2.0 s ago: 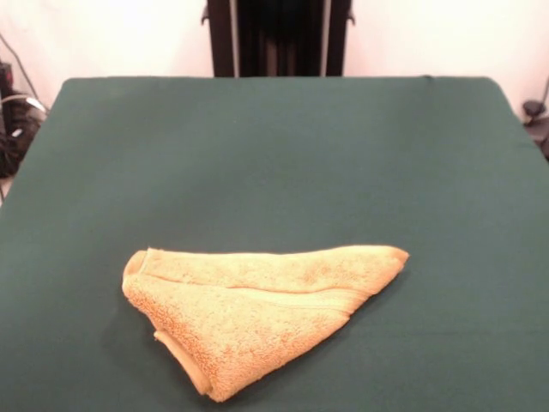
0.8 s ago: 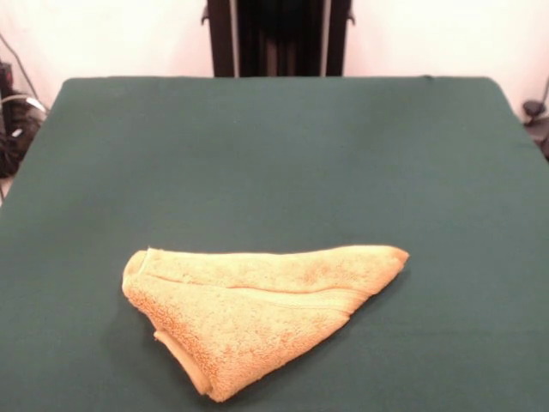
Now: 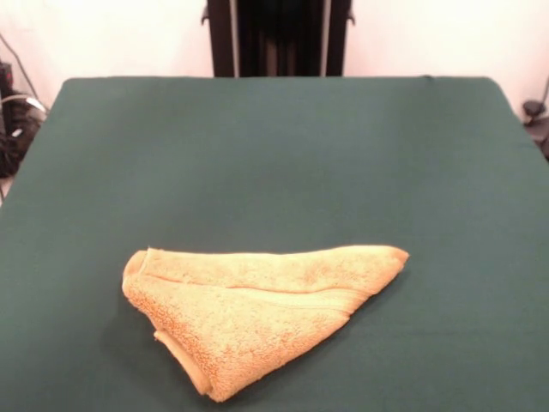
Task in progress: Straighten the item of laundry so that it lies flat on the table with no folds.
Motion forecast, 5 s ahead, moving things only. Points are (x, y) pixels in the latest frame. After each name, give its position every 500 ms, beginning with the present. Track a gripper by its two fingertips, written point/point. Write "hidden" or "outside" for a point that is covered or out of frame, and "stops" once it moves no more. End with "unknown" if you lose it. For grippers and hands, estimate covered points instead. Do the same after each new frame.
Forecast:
red two-finger gripper: outside outside outside (0, 288)/(0, 318) (0, 310)/(20, 339) (28, 324)/(76, 352) (55, 300)/(111, 327) (66, 259)/(124, 289) (56, 262)/(121, 295) (73, 263)/(138, 296) (84, 278)/(150, 309)

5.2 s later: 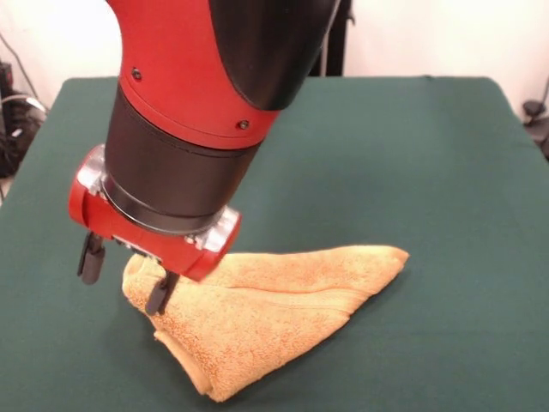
red two-finger gripper: (88, 282)/(154, 313) (118, 338)/(182, 374) (126, 351)/(187, 386) (161, 348)/(226, 383) (204, 344)/(274, 378) (222, 326)/(290, 356) (223, 285)/(290, 313) (201, 281)/(269, 312) (175, 311)/(244, 345) (189, 333)/(252, 366) (199, 338)/(261, 369)

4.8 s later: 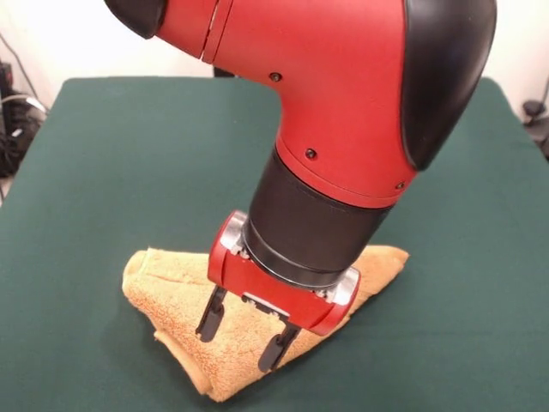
orange towel: (250, 306) (250, 306) (250, 306) (250, 306) (250, 306) (250, 306) (244, 305) (235, 307) stops
red two-finger gripper: (204, 341)/(265, 371) (194, 336)/(257, 367) (189, 326)/(256, 360) (208, 334)/(276, 367) (224, 347)/(285, 376) (226, 356)/(281, 381) (205, 354)/(257, 381) (184, 354)/(235, 382) stops

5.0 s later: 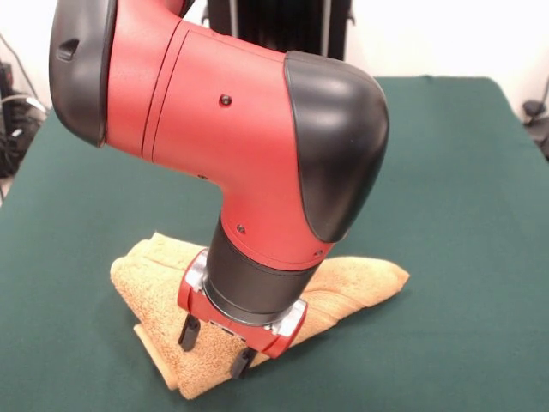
red two-finger gripper: (185, 350)/(236, 378) (198, 356)/(221, 368) (184, 349)/(234, 377) (183, 345)/(233, 373) (182, 327)/(233, 355) (158, 286)/(210, 317) (117, 288)/(169, 323) (99, 310)/(146, 348) (97, 336)/(141, 376) (124, 357)/(158, 398) (142, 349)/(170, 388)

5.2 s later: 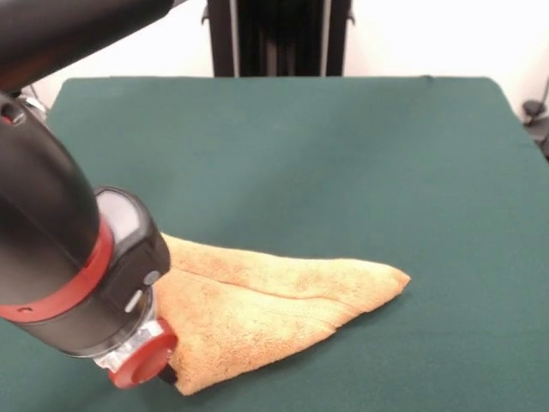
orange towel: (238, 304) (238, 304) (238, 304) (237, 301) (233, 290) (230, 279) (228, 291) (220, 332) (215, 376) (214, 381) (214, 381)
red two-finger gripper: (148, 343)/(173, 382) (209, 359)/(249, 396) (250, 381)/(298, 407) (250, 377)/(300, 398) (234, 328)/(280, 353) (212, 263)/(255, 285) (181, 259)/(222, 281) (160, 332)/(206, 356) (149, 376)/(198, 404) (145, 352)/(199, 374) (139, 315)/(201, 324)

